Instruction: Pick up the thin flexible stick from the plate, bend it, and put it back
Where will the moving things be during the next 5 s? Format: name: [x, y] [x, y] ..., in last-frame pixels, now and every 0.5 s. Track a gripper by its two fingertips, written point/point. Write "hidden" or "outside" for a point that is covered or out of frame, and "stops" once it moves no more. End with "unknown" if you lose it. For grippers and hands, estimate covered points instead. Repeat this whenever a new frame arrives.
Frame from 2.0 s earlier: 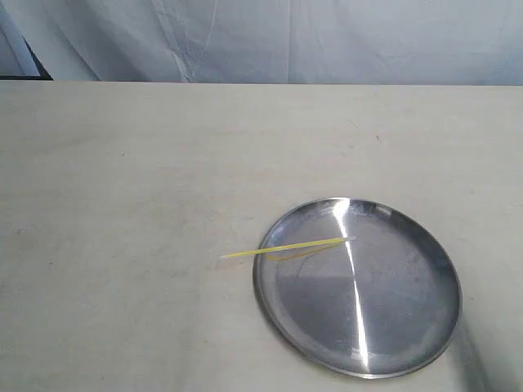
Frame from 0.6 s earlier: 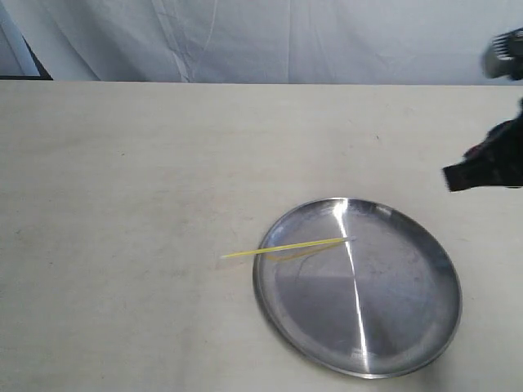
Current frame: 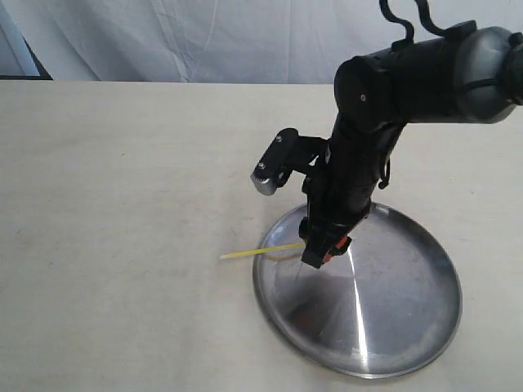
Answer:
thin yellow flexible stick: [288, 247] [288, 247] [291, 255] [297, 268] [297, 268] [297, 268] [304, 269] [315, 248] [330, 268] [329, 261] [321, 252]
robot's left gripper: outside outside outside outside outside outside outside outside outside outside [39, 176]/[40, 176]
robot's right gripper: [316, 262]/[330, 228] [311, 272]/[324, 238] [330, 271]/[330, 271] [312, 242]/[312, 242] [308, 269]/[314, 231] [310, 289]/[310, 248] [311, 281]/[311, 277] [309, 253]/[310, 249] [319, 272]/[321, 269] [330, 272]/[333, 269] [312, 265]/[316, 262]

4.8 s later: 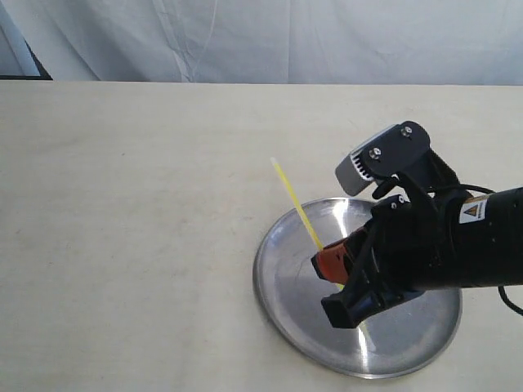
thin yellow flexible stick: [324, 254] [317, 249] [337, 217] [319, 217] [312, 218] [313, 200] [319, 173] [324, 148] [315, 160] [314, 183] [324, 175]
robot's left gripper: outside [121, 224]/[121, 224] [118, 132]/[118, 132] [216, 135]/[219, 108] [323, 119]/[352, 99] [337, 110]/[340, 109] [343, 85]/[346, 85] [351, 78]/[353, 76] [326, 105]/[329, 105] [314, 127]/[317, 129] [342, 117]/[344, 118]
robot's right gripper: [314, 265]/[317, 262] [306, 264]/[309, 261] [325, 228]/[329, 225] [301, 230]/[305, 228] [292, 236]/[296, 234] [294, 213]/[297, 211] [277, 252]/[314, 218] [318, 225]/[320, 223] [314, 240]/[316, 239] [313, 259]/[314, 257] [329, 280]/[330, 278]

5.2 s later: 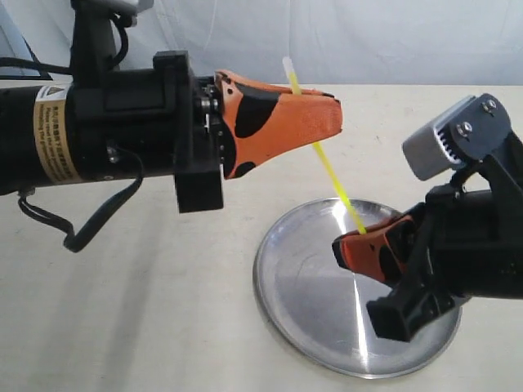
thin yellow flexible stick: [328, 167] [316, 169] [309, 169] [307, 169] [305, 168] [323, 186] [340, 214] [351, 252] [362, 290] stops
robot's left gripper: [350, 110]/[352, 112] [335, 119]/[338, 121] [302, 111]/[305, 113] [329, 114]/[332, 116] [310, 131]/[314, 133] [291, 121]/[322, 141] [330, 97]/[332, 100] outside outside outside outside
robot's right gripper: [335, 254]/[337, 252] [331, 214]/[333, 213] [295, 266]/[296, 265] [334, 231]/[336, 230] [326, 229]/[327, 228] [355, 245]/[357, 244] [391, 291]/[392, 290] [387, 326]/[412, 304] [401, 204]/[401, 203] [422, 168]/[423, 168] [422, 168]/[423, 167]

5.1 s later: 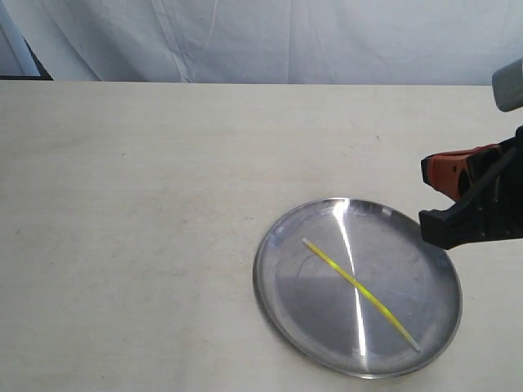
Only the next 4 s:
robot's right gripper: [422, 168]/[423, 167] [422, 168]/[423, 167] [422, 168]/[423, 167] [422, 167]/[423, 167] [426, 163]/[426, 163] outside outside stops

